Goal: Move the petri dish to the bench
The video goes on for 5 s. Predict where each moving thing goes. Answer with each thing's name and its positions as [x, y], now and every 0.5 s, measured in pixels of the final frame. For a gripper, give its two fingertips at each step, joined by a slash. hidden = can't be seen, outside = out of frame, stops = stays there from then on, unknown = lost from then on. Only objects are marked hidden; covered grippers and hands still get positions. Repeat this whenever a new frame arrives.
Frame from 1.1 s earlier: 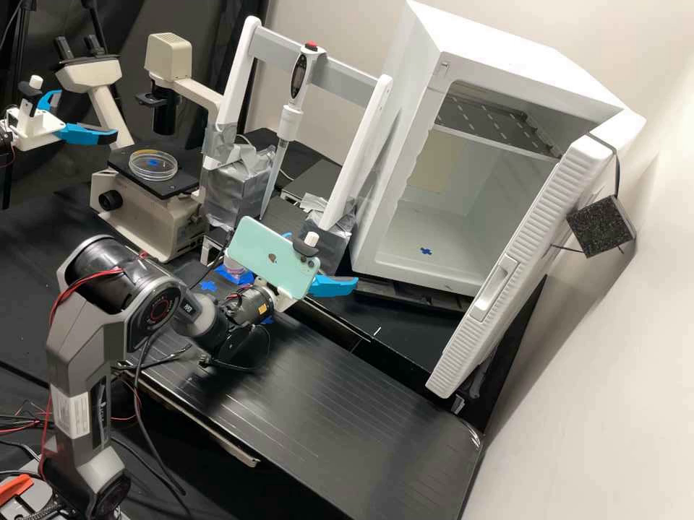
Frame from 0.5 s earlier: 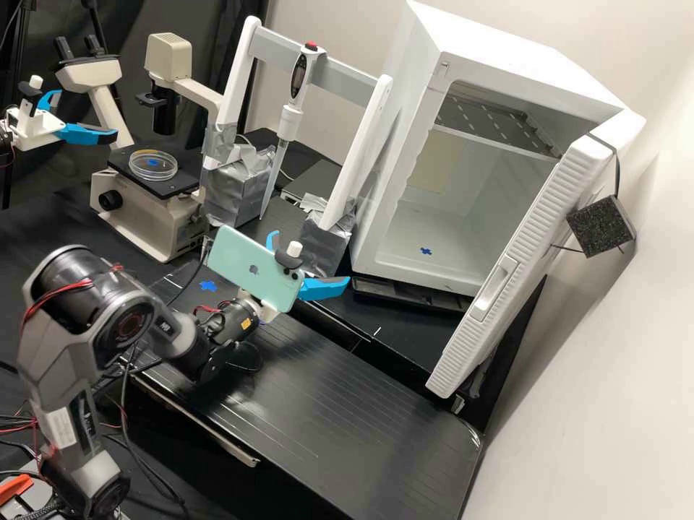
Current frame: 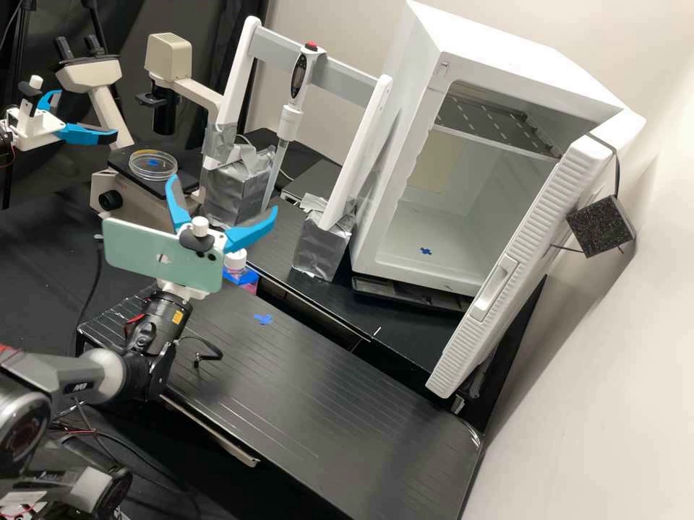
robot's right gripper: [265, 205]/[181, 179] [188, 158]/[94, 152] [140, 128]/[54, 136] [165, 127]/[87, 130] [191, 143]/[119, 136] [186, 154]/[116, 149] [171, 161]/[133, 157] [171, 161]/[133, 157] [171, 161]/[133, 157] [170, 160]/[131, 157] [172, 168]/[133, 164]

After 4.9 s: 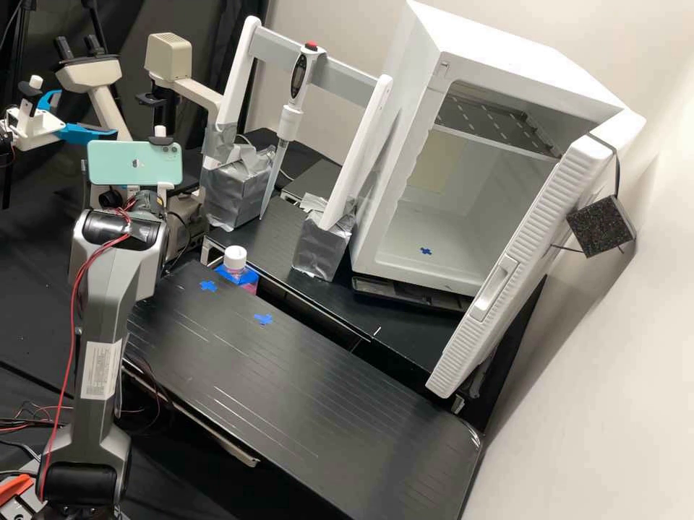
clear petri dish: hidden [158, 173] [193, 206] [227, 239] [266, 288] [278, 313] [278, 320] [270, 316] stops
robot's right gripper: [170, 166]/[131, 162] [180, 168]/[138, 166] [223, 214]/[180, 206] [253, 249]/[210, 238] [290, 302]/[252, 284] [305, 333]/[268, 312] [296, 336]/[259, 316] [292, 328]/[253, 312] [284, 324]/[244, 308] [299, 330]/[228, 301] [300, 273]/[224, 241]

